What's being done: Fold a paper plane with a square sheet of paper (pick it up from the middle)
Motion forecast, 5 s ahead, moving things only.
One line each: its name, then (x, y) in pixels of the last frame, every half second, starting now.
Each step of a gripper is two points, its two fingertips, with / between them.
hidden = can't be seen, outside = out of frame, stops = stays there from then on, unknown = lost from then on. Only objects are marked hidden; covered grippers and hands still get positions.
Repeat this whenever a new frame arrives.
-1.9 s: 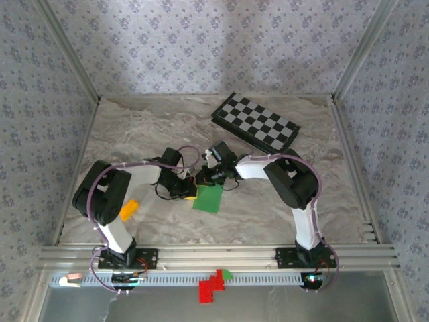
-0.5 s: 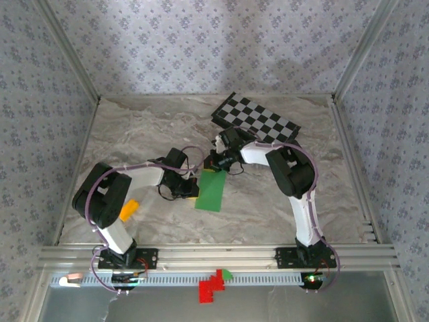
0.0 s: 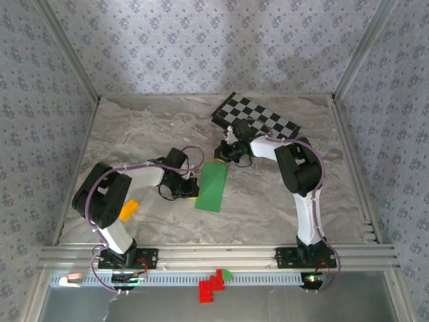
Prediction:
robot's left gripper: (197, 198)/(197, 198) (197, 198)/(197, 198) (197, 199)/(197, 198) (198, 199)/(199, 199) (199, 198)/(199, 198) (199, 198)/(199, 198) (200, 198)/(200, 198) (196, 195)/(198, 195) (202, 194)/(202, 194) (203, 197)/(203, 197) (205, 205)/(205, 205)
robot's right gripper: (214, 158)/(215, 158) (204, 162)/(204, 162) (201, 170)/(201, 170) (204, 165)/(204, 165) (215, 154)/(215, 154) (215, 173)/(215, 173) (206, 178)/(206, 178) (208, 180)/(208, 180) stops

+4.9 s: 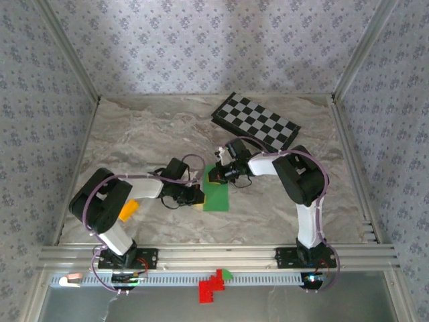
robot's left gripper: (204, 203)/(204, 203) (207, 211)/(207, 211) (206, 209)/(206, 209) (207, 208)/(207, 208) (203, 185)/(203, 185) (211, 180)/(212, 180) stops
robot's right gripper: (209, 181)/(209, 181) (209, 181)/(209, 181) (209, 181)/(209, 181) (209, 181)/(209, 181) (212, 179)/(213, 180) (231, 178)/(236, 180) (224, 206)/(232, 206) (221, 206)/(229, 206) (220, 201)/(228, 201) (219, 196)/(227, 196) (219, 196)/(228, 196)

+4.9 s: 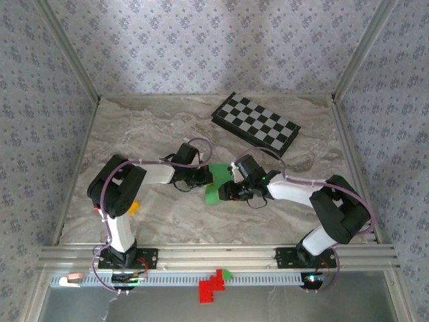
robot's right gripper: (220, 196)/(228, 196) (219, 196)/(228, 196) (220, 196)/(228, 196) (219, 195)/(228, 195) (219, 194)/(227, 193) (220, 193)/(228, 192) (221, 191)/(230, 191) (220, 192)/(228, 191) (229, 193)/(238, 192) (222, 202)/(232, 201) (218, 202)/(228, 201)

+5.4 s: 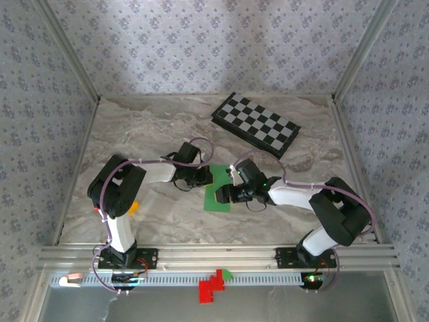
robot's left gripper: (212, 182)/(212, 182) (212, 183)/(212, 183) (212, 183)/(212, 183) (212, 183)/(212, 183) (212, 183)/(212, 183) (212, 183)/(212, 183) (215, 175)/(215, 175) (210, 173)/(210, 173) stops

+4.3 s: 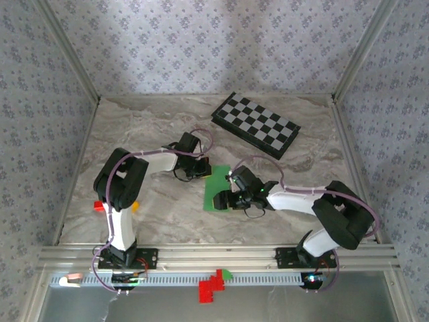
robot's right gripper: (215, 204)/(228, 204) (213, 197)/(225, 197) (213, 203)/(226, 202) (213, 203)/(226, 202) (213, 197)/(227, 196) (213, 199)/(227, 197) (216, 207)/(229, 205) (213, 202)/(226, 201) (214, 195)/(227, 194) (217, 187)/(227, 188) (223, 183)/(227, 185)

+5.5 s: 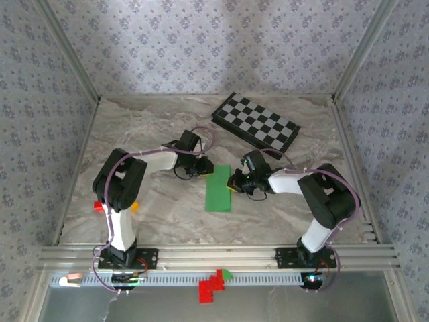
robot's left gripper: (209, 173)/(212, 172) (216, 193)/(225, 199) (220, 198)/(229, 207) (225, 199)/(227, 201) (228, 201)/(228, 201) (229, 203)/(229, 203) (224, 200)/(224, 200) (220, 196)/(220, 196) stops
robot's right gripper: (228, 185)/(228, 186) (230, 185)/(230, 185) (229, 186)/(230, 186) (230, 187)/(230, 187) (234, 181)/(237, 186) (228, 174)/(231, 177) (227, 178)/(230, 180) stops

